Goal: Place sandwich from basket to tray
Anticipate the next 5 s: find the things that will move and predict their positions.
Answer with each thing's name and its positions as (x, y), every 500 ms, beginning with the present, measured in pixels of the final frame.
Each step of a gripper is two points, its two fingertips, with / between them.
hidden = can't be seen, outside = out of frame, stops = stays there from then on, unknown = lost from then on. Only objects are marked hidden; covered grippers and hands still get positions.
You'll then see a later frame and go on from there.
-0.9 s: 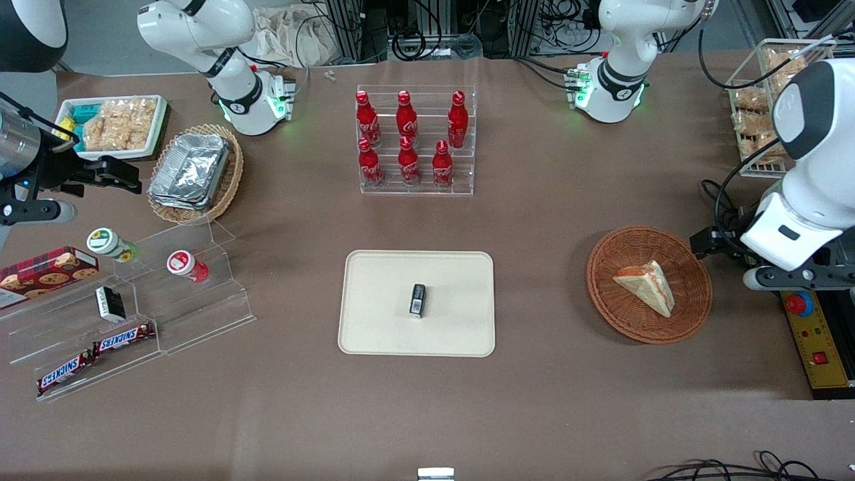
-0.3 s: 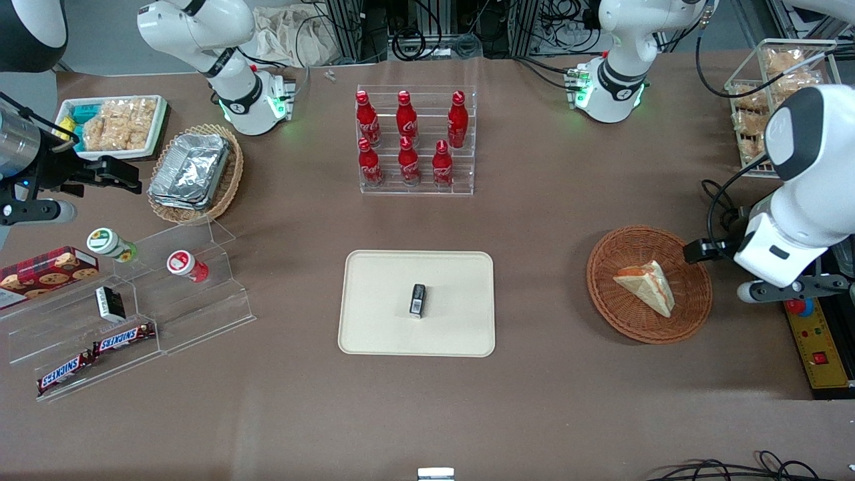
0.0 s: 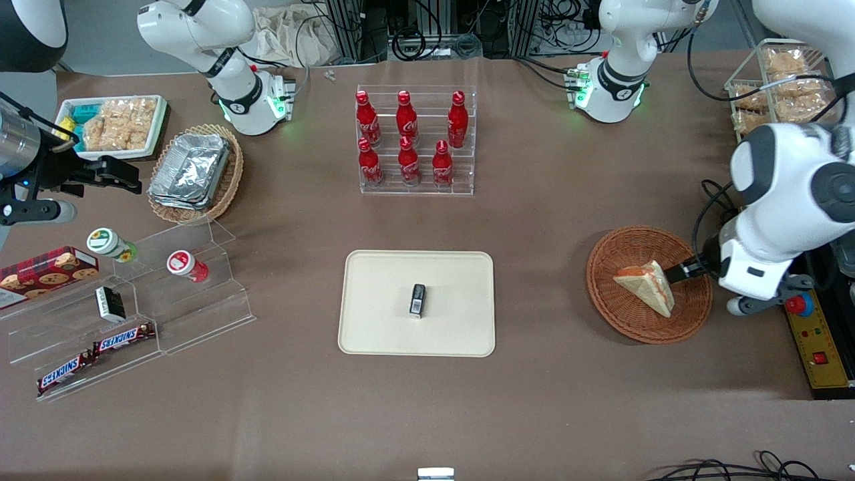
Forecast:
wrapped triangular sandwich: (648, 286) (648, 286) (648, 286) (648, 286) (650, 291) (671, 286) (665, 279) (539, 282) (490, 300) (474, 305) (465, 307)
gripper: (674, 283)/(712, 266) (645, 285)/(672, 263) (646, 288)/(670, 265) (640, 288)/(660, 265) (642, 288)/(650, 278) (665, 282)/(672, 276) (651, 268)/(661, 266) (526, 267)/(536, 267) (481, 287)/(489, 286) (462, 293)/(470, 293) (456, 301)/(477, 301)

